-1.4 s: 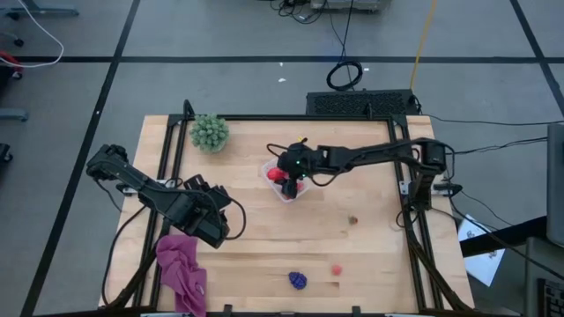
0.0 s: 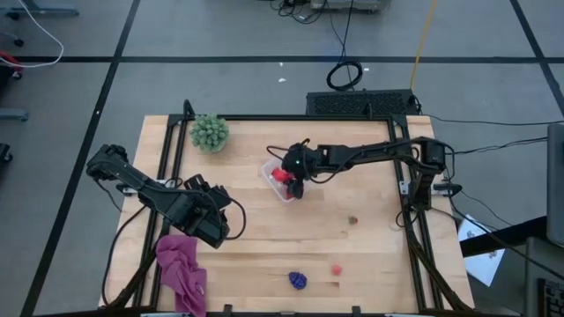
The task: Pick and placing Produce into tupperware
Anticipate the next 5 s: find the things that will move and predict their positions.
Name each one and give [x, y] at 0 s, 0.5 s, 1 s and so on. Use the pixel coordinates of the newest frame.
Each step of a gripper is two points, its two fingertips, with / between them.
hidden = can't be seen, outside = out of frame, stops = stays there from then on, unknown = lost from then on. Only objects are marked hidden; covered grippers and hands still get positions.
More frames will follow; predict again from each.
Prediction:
large red toy fruit: [281, 175] [284, 178] [287, 182] stops
robot's right gripper: [283, 183]/[286, 171] [291, 188]/[293, 176] [292, 189]/[294, 178] [291, 191]/[293, 178] [287, 189]/[288, 174] [287, 191]/[286, 175] [338, 217]/[339, 201] [351, 228]/[353, 212] [358, 227]/[361, 213] [352, 222]/[355, 208] [351, 222]/[354, 208]

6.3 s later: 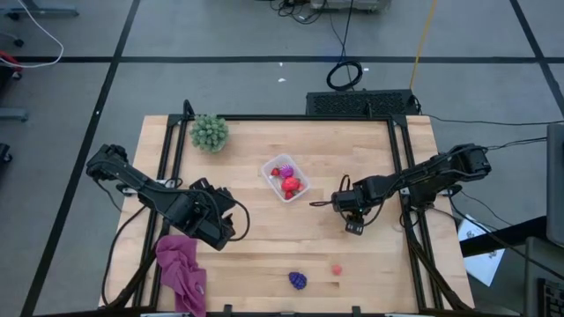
robot's right gripper: [351, 222]/[353, 211] [347, 222]/[349, 211] [355, 221]/[356, 210] [363, 224]/[365, 212] [363, 224]/[365, 211] [363, 219]/[365, 206] [357, 215]/[358, 203] [357, 216]/[353, 203] [355, 220]/[348, 207] [356, 226]/[349, 214] [355, 227]/[348, 215]

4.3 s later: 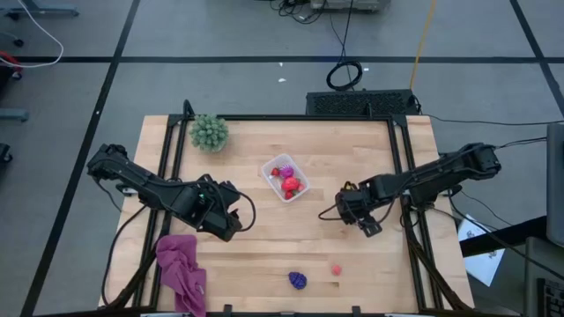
small green-topped strawberry: hidden hidden hidden hidden hidden hidden [313, 203] [293, 190] [279, 173] hidden hidden
robot's right gripper: [356, 224]/[349, 212] [355, 227]/[348, 214] [355, 227]/[348, 215] [353, 224]/[349, 216] [349, 223]/[346, 217] [347, 220]/[345, 216] [332, 211]/[329, 205] [291, 192]/[290, 186] [275, 174]/[275, 168] [277, 174]/[277, 169] [286, 186]/[286, 181]

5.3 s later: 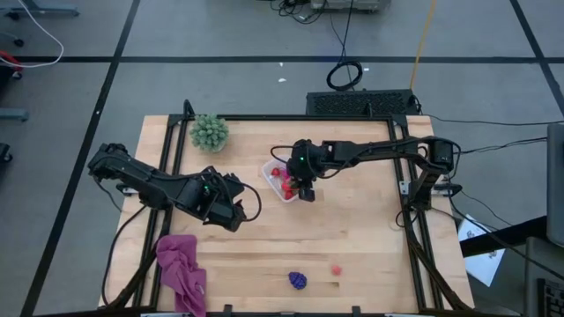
robot's left gripper: [231, 184]/[242, 200] [231, 184]/[242, 200] [231, 184]/[242, 200] [231, 184]/[242, 200] [231, 184]/[242, 200] [233, 185]/[244, 201] [244, 193]/[253, 210] [262, 220]/[269, 238] [286, 258]/[287, 279] [287, 262]/[285, 283] [289, 270]/[286, 289]
robot's right gripper: [290, 187]/[290, 182] [293, 188]/[293, 183] [294, 188]/[294, 184] [294, 189]/[294, 183] [294, 190]/[293, 182] [303, 196]/[301, 187] [334, 255]/[329, 246] [343, 284]/[338, 274] [346, 279]/[342, 270] [337, 275]/[333, 266] [329, 261]/[325, 253]

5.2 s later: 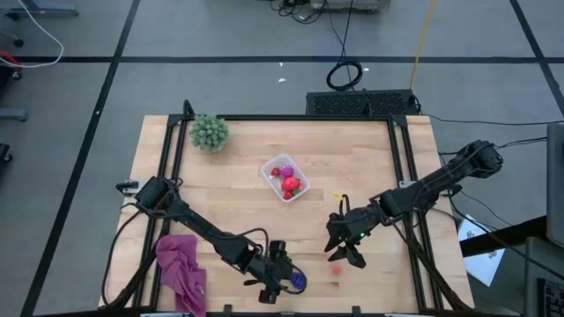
robot's left gripper: [291, 269]/[288, 288] [297, 267]/[293, 287] [299, 269]/[295, 288] [300, 268]/[295, 287] [303, 269]/[298, 287] [304, 270]/[299, 288] [304, 272]/[301, 285] [306, 269]/[303, 283] [292, 226]/[292, 241] [281, 175]/[285, 189] [282, 166]/[286, 177]

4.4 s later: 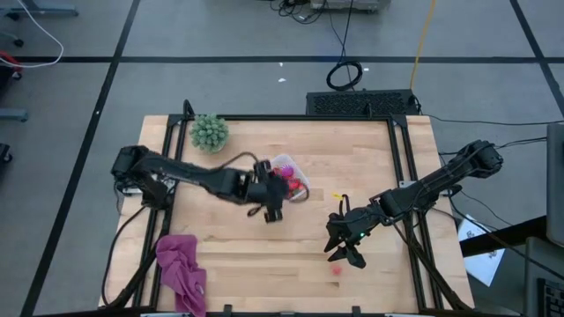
robot's left gripper: [283, 184]/[286, 198] [281, 166]/[285, 178] [284, 167]/[288, 178] stops

